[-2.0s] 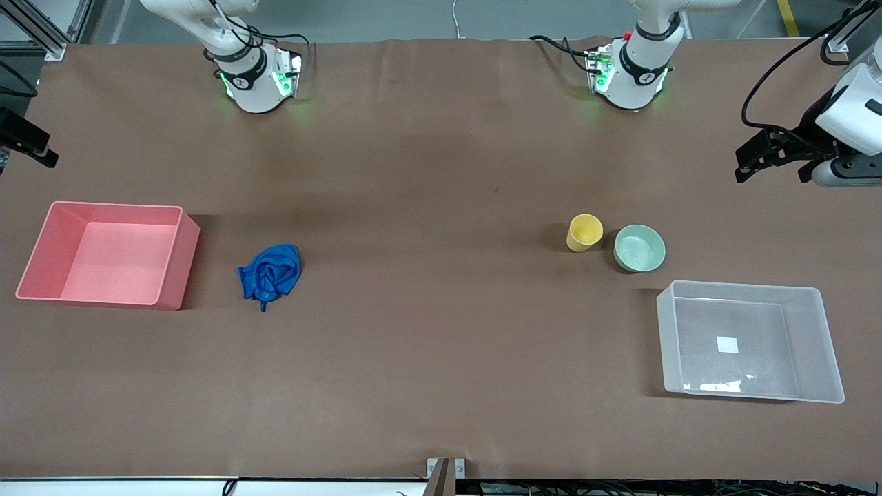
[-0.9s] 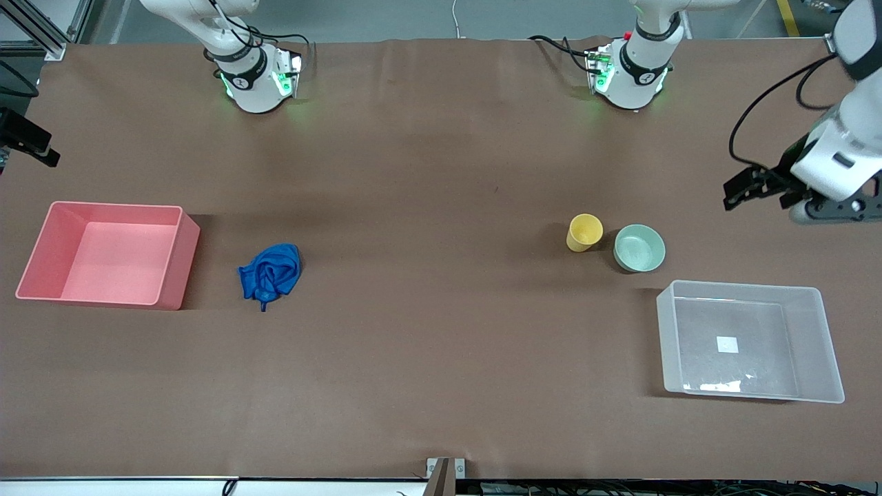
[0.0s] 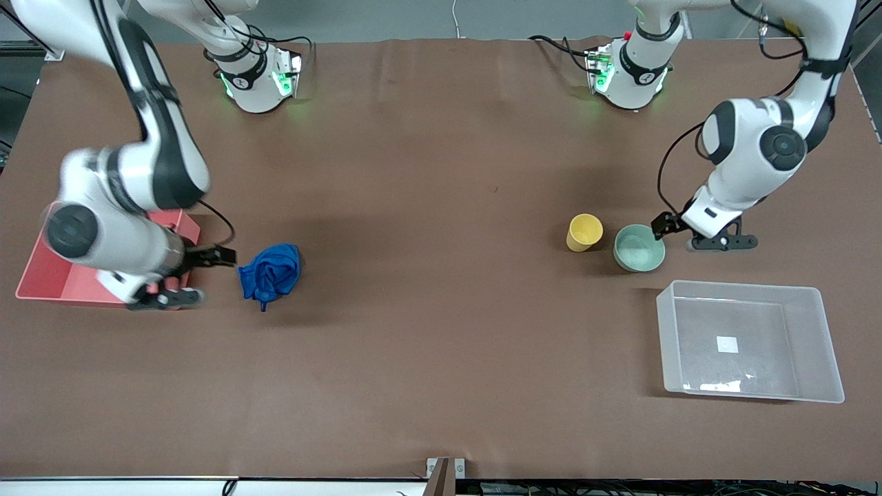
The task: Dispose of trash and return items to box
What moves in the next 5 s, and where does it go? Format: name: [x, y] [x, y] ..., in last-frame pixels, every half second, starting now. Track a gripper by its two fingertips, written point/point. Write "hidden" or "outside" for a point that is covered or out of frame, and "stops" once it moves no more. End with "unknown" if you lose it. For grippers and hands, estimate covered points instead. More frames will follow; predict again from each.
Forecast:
blue crumpled cloth: [270, 274] [271, 274] [251, 267] [230, 261] [181, 248] [142, 243] [133, 246] [141, 256] stops
mint green bowl: [639, 248] [639, 248] [661, 252] [683, 257] [710, 284] [718, 318] [716, 334] stops
robot's left gripper: [657, 238]/[693, 237] [643, 255]/[672, 255] [654, 256]/[658, 256] [692, 246]/[694, 246] [755, 298]/[757, 298] [752, 337]/[754, 337] [733, 333]/[738, 333] [745, 334]/[778, 334] [688, 274]/[729, 278] [605, 231]/[643, 237] [581, 231]/[605, 236]
robot's right gripper: [190, 267]/[232, 261] [239, 283]/[275, 277] [254, 281]/[275, 277] [248, 273]/[254, 273] [121, 237]/[127, 237] [81, 243]/[87, 242] [113, 256]/[130, 253] [62, 250]/[105, 251] [36, 181]/[86, 189] outside/[38, 167] outside/[42, 170]

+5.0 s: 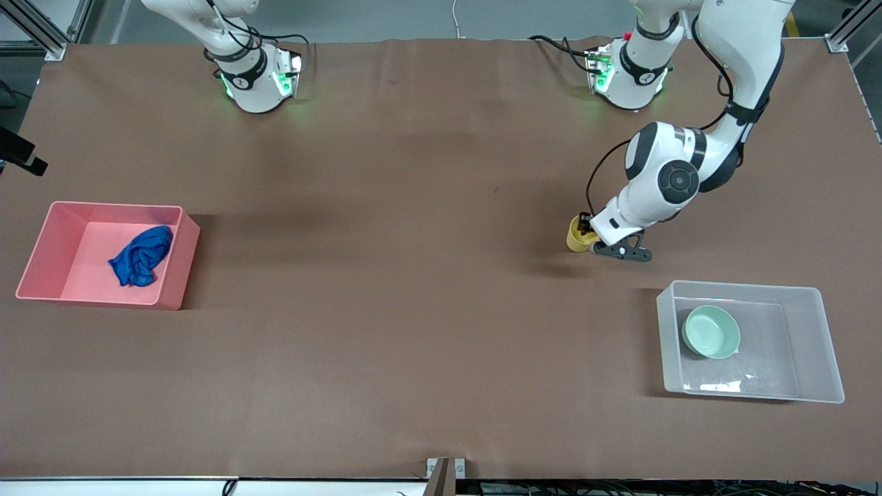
yellow cup: [584, 233] [587, 244] [678, 287] [724, 320] stops
robot's left gripper: [582, 232]/[603, 236] [600, 249]/[601, 249] [689, 290]/[690, 290] [739, 326]/[741, 326] [731, 326]/[732, 326] [728, 330]/[749, 330] [757, 316]/[807, 321] [735, 229]/[792, 233] [736, 186]/[796, 188] [739, 194]/[798, 195] [734, 190]/[792, 192]

